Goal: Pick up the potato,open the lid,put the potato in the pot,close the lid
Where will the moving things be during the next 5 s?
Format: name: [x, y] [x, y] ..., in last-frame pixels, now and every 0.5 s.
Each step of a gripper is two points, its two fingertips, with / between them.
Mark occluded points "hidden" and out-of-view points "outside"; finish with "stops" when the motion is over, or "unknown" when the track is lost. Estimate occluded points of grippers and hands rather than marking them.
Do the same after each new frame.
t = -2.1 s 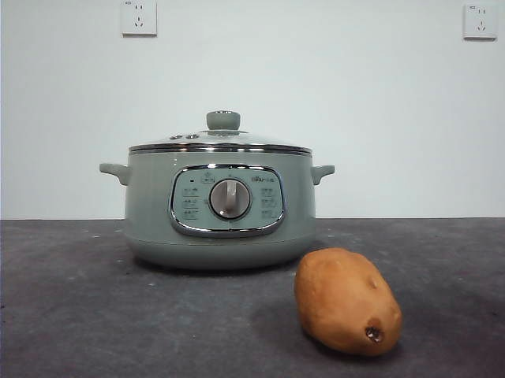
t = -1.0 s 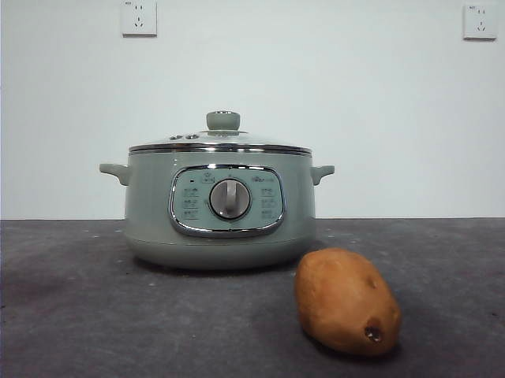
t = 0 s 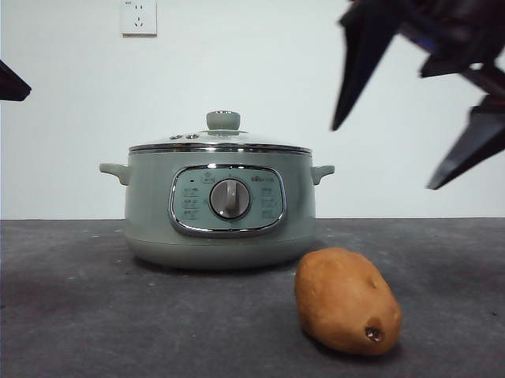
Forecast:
orange-brown potato: [348, 302] [348, 302] [347, 302] [351, 270] [396, 117] [443, 38] [443, 38] [443, 38] [458, 46] [357, 19] [223, 89]
glass pot lid with green knob: [221, 137] [221, 137] [221, 137] [221, 137] [221, 137] [221, 137] [221, 137] [221, 137] [219, 136] [178, 86] [87, 89]
left black gripper: [23, 100]/[31, 89] [26, 95]/[34, 85] [45, 54]/[52, 45] [65, 76]/[72, 68] [133, 77]/[140, 71] [162, 89]/[213, 60] [207, 119]/[258, 109] [210, 128]/[253, 123] [209, 126]/[238, 126] [168, 69]/[197, 68] [80, 71]/[109, 74]
right black gripper: [334, 130]/[429, 188] [296, 236]/[418, 256] [283, 306]/[399, 307] [300, 270]/[391, 259] [345, 111]/[446, 107] [398, 17]/[493, 16] [398, 17]/[493, 16] [397, 18]/[493, 16] [407, 37]/[503, 28] [317, 4]/[395, 15] [200, 83]/[245, 99]

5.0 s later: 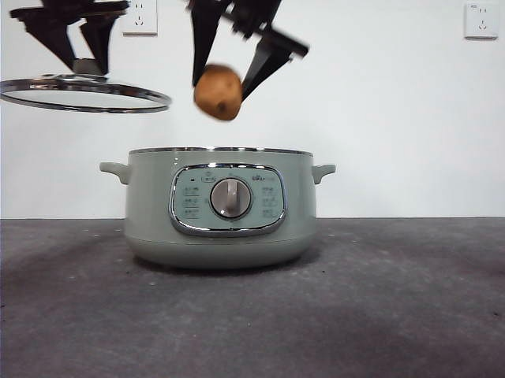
glass pot lid with green knob: [84, 89] [54, 90] [72, 90] [119, 88] [201, 85] [206, 106] [214, 132] [219, 134] stops
left black gripper: [77, 72]/[106, 74] [46, 73]/[76, 75] [63, 73]/[93, 73] [110, 69]/[140, 70] [188, 62]/[219, 61] [195, 86]/[228, 88] [205, 119]/[236, 120] [208, 123]/[239, 123] [210, 125]/[240, 124] [209, 125]/[240, 124] [204, 111]/[237, 108]
right black gripper: [195, 87]/[239, 102] [189, 185]/[236, 194] [196, 174]/[248, 181] [204, 101]/[270, 115] outside outside outside outside outside outside outside

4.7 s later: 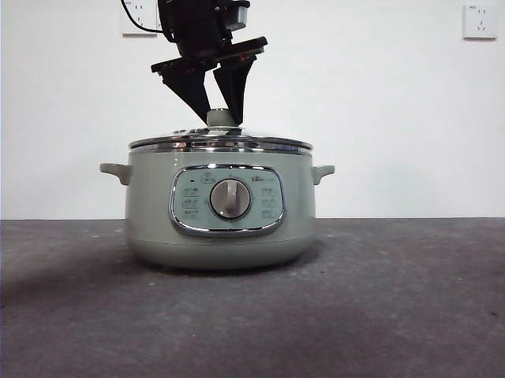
left black gripper: [209, 125]/[240, 124] [200, 102]/[236, 98] [193, 83]/[233, 76] outside outside outside outside outside outside outside outside

